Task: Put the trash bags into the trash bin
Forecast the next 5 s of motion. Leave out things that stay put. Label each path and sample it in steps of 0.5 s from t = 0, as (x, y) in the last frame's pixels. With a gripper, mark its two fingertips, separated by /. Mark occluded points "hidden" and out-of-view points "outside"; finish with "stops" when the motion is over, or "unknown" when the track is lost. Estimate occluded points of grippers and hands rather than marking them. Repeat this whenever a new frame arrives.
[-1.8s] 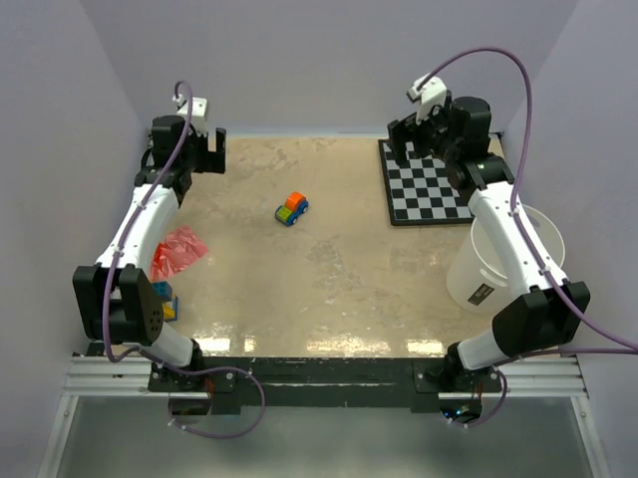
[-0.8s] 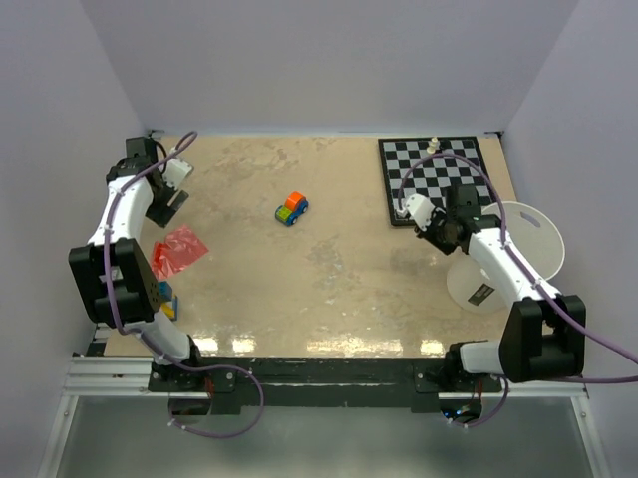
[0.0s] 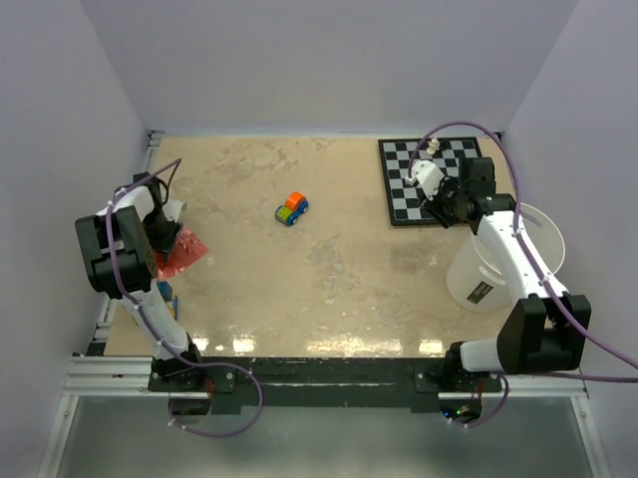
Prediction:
red plastic trash bag: (179, 251) (224, 243) (278, 249) (295, 251) (297, 249) (302, 240) (311, 224) (318, 211) (322, 205) (324, 201) (326, 197)
small red trash bag roll: (158, 259) (203, 255) (257, 262) (277, 265) (279, 261) (281, 256) (302, 241) (309, 229) stops
robot's left gripper: (152, 260)/(166, 264) (195, 251)/(196, 251) (271, 252)/(271, 252) (283, 258)/(284, 258) (286, 254)/(286, 254) (274, 246)/(285, 250) (273, 247)/(285, 251) (273, 245)/(285, 248) (273, 240)/(284, 243) (274, 229)/(285, 232) (275, 222)/(286, 224)
robot's right gripper: (434, 214)/(442, 204) (408, 216)/(415, 204) (381, 220)/(391, 200) (321, 255)/(326, 235) (302, 254)/(302, 244) (306, 239)/(306, 239) (315, 210)/(315, 210) (322, 201)/(322, 201) (330, 195)/(330, 195) (336, 184)/(336, 184) (338, 171)/(338, 171)

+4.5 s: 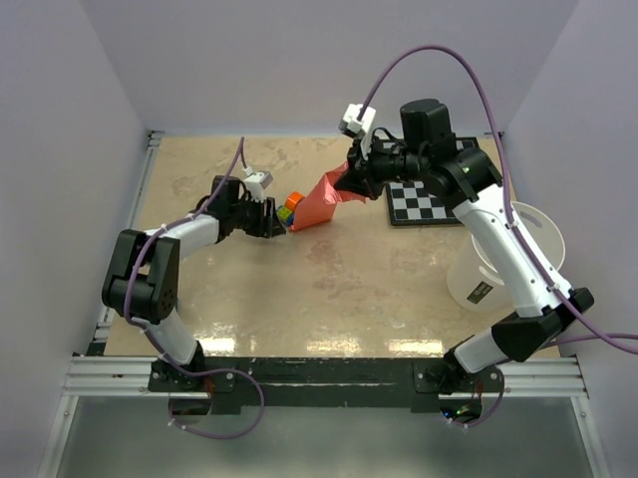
red plastic trash bag: (324, 200) (327, 197) (329, 194) (340, 199) (362, 232) (361, 246) (378, 233) (380, 241) (379, 240) (358, 238) (342, 220)
small red trash bag roll: (310, 224) (313, 227) (317, 231) (318, 234) (319, 233) (319, 233) (319, 237) (321, 239) (321, 239) (305, 201) (296, 162)
robot's left gripper: (274, 228)/(285, 231) (275, 221)/(286, 224) (277, 223)/(287, 225) (291, 230)/(301, 233) (295, 232)/(303, 235) (315, 225)/(323, 231) (316, 223)/(323, 229) (318, 230)/(326, 236) (325, 232)/(329, 235) (313, 222)/(313, 222) (302, 158)/(302, 158)
robot's right gripper: (336, 184)/(336, 184) (339, 170)/(339, 170) (343, 155)/(343, 155) (356, 171)/(356, 171) (405, 211)/(405, 211) (408, 229)/(408, 229) (445, 221)/(445, 221) (451, 218)/(451, 218) (444, 221)/(444, 221) (411, 237)/(438, 201) (339, 191)/(358, 155)

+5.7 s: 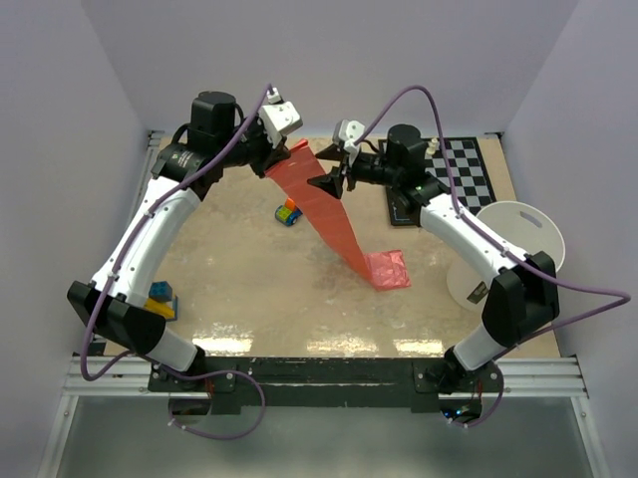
red plastic trash bag: (337, 221) (336, 221) (336, 221) (336, 229) (345, 235) (351, 226) (350, 203) (338, 198) (331, 177) (354, 110) (350, 115)
small red trash bag roll: (287, 157) (287, 158) (286, 158) (281, 167) (261, 154) (222, 133) (196, 171) hidden (185, 174) stops
robot's left gripper: (289, 153)/(289, 153) (289, 154)/(289, 154) (290, 157)/(290, 157) (288, 155)/(288, 155) (256, 143)/(256, 143) (213, 120)/(213, 120) (187, 165)/(188, 165) (173, 160)/(180, 163) (180, 157)/(201, 168) (290, 160)/(304, 196) (339, 177)/(343, 211)
robot's right gripper: (308, 180)/(315, 156) (305, 165)/(307, 158) (305, 163)/(305, 163) (285, 177)/(285, 177) (296, 187)/(296, 187) (322, 160)/(322, 160) (332, 143)/(332, 143) (321, 125)/(321, 125) (323, 103)/(323, 103) (359, 24)/(359, 24) (371, 2)/(371, 2)

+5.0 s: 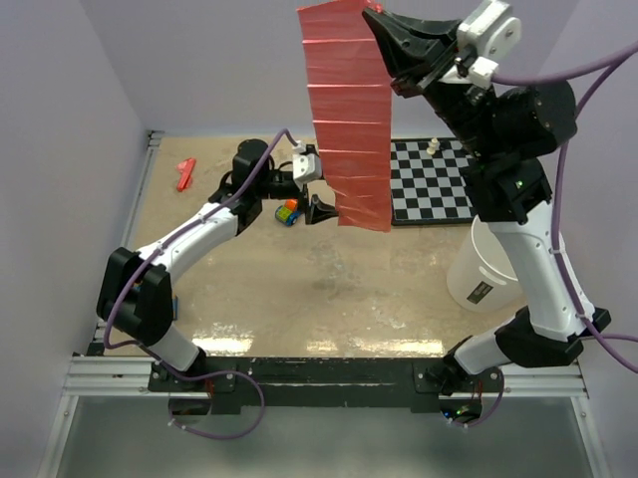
red plastic trash bag: (350, 116) (346, 127) (344, 122) (345, 119) (351, 111) (343, 125) (326, 163) (308, 208) (317, 191) (312, 183) (308, 184)
robot's left gripper: (343, 178)/(345, 211) (341, 204)/(342, 232) (329, 218)/(328, 249) (323, 218)/(324, 251) (327, 211)/(330, 242) (334, 218)/(334, 218) (316, 253)/(316, 253) (314, 230)/(314, 230) (320, 177)/(320, 177) (312, 169)/(312, 169) (309, 171)/(309, 171)
robot's right gripper: (368, 5)/(368, 5) (363, 14)/(363, 14) (368, 7)/(368, 7) (361, 14)/(361, 14) (372, 7)/(372, 7) (366, 21)/(366, 21) (322, 108)/(341, 98) (381, 85)/(414, 69) (331, 184)/(351, 153) (321, 190)/(338, 162) (325, 173)/(329, 169)

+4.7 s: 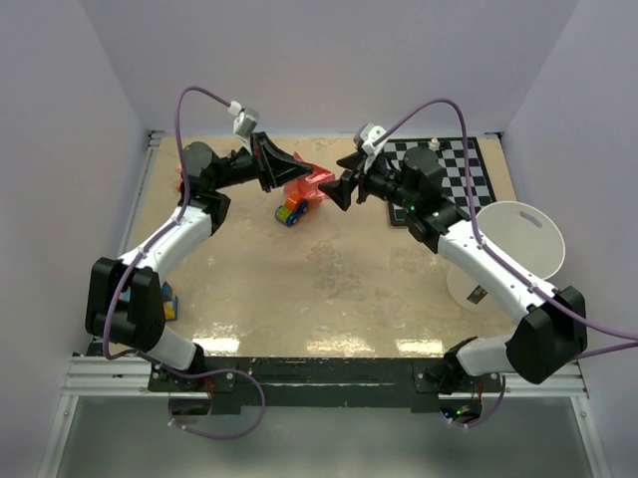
red plastic trash bag: (311, 182) (306, 186) (302, 186) (299, 185) (297, 180) (294, 176) (297, 171) (300, 167) (301, 181) (301, 189) (301, 190)
robot's left gripper: (312, 167)/(312, 167) (302, 170)/(302, 170) (299, 169)/(299, 169) (296, 164)/(296, 164) (291, 158)/(291, 158) (284, 153)/(284, 153) (277, 160)/(277, 160) (262, 149)/(277, 175) (288, 144)/(295, 165) (296, 149)/(300, 162) (297, 156)/(298, 160)
robot's right gripper: (319, 185)/(337, 162) (327, 175)/(330, 170) (311, 186)/(323, 166) (303, 185)/(316, 167) (300, 179)/(314, 160) (296, 174)/(303, 166) (300, 162)/(300, 162) (313, 126)/(313, 126) (313, 155)/(313, 155) stops

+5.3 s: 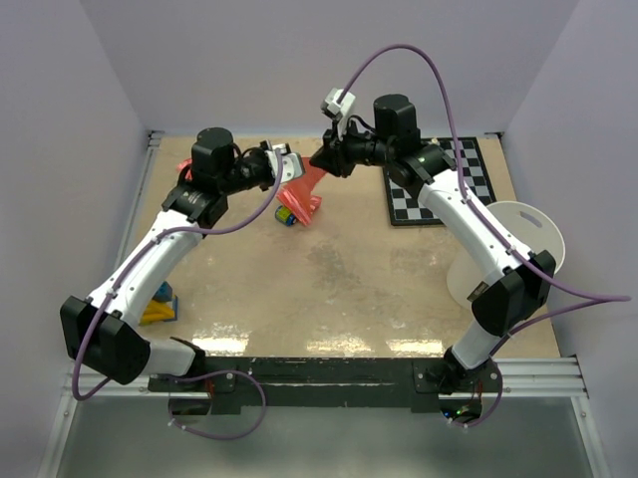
red plastic trash bag: (301, 190) (300, 192) (297, 194) (299, 195) (302, 195) (308, 193) (311, 193) (308, 191) (314, 193) (316, 191) (305, 192)
robot's left gripper: (298, 157)/(298, 157) (297, 163)/(297, 163) (296, 159)/(296, 159) (307, 160)/(307, 160) (304, 175)/(304, 175) (313, 178)/(313, 178) (312, 166)/(312, 166) (317, 165)/(317, 165) (317, 171)/(317, 171) (316, 170)/(316, 170) (311, 168)/(311, 168)
robot's right gripper: (310, 162)/(312, 158) (311, 171)/(314, 165) (315, 174)/(315, 173) (302, 172)/(302, 172) (304, 178)/(304, 178) (314, 173)/(314, 173) (316, 177)/(316, 177) (315, 179)/(315, 179) (323, 175)/(323, 175) (323, 162)/(323, 162) (315, 169)/(315, 169)

